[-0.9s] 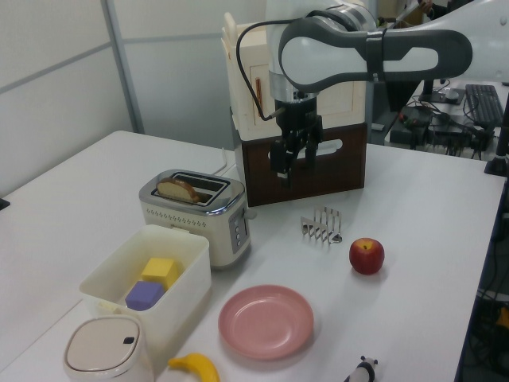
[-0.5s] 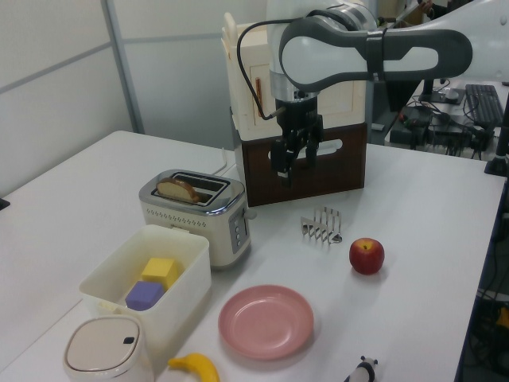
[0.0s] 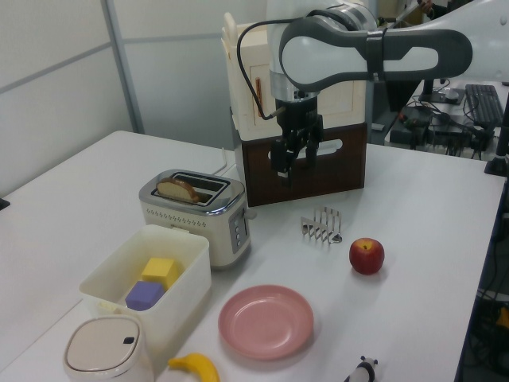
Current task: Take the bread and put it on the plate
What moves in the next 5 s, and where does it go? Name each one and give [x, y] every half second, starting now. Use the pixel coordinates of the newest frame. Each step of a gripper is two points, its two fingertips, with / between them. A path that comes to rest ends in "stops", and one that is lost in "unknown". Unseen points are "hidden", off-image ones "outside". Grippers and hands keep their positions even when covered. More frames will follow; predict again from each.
gripper: [310, 166]/[287, 185] [310, 167]/[286, 186] [309, 168]/[286, 187] [308, 170]/[285, 189] [295, 168]/[271, 187] [250, 144]/[225, 161] [216, 156]/[192, 174] [199, 168]/[177, 185] [196, 181]/[177, 197] [187, 181]/[179, 188] [182, 178]/[180, 179]

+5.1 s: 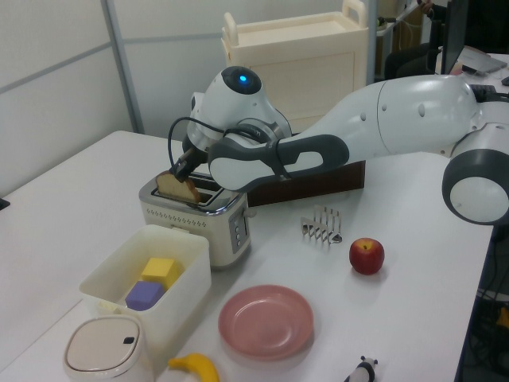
slice of bread: [179, 201] [172, 152] [197, 149] [246, 196] [279, 243] [283, 281] [275, 301] [261, 306] [255, 313] [264, 320] [268, 322]
gripper: [182, 176]/[180, 178] [176, 120]/[174, 121] [201, 121]/[198, 122] [249, 164]/[248, 165] [274, 207]/[272, 209] [272, 246]/[270, 247] [264, 269]/[262, 270] [252, 267]/[250, 268] [250, 278]/[238, 282] [254, 246]/[227, 256] [265, 216]/[240, 235]

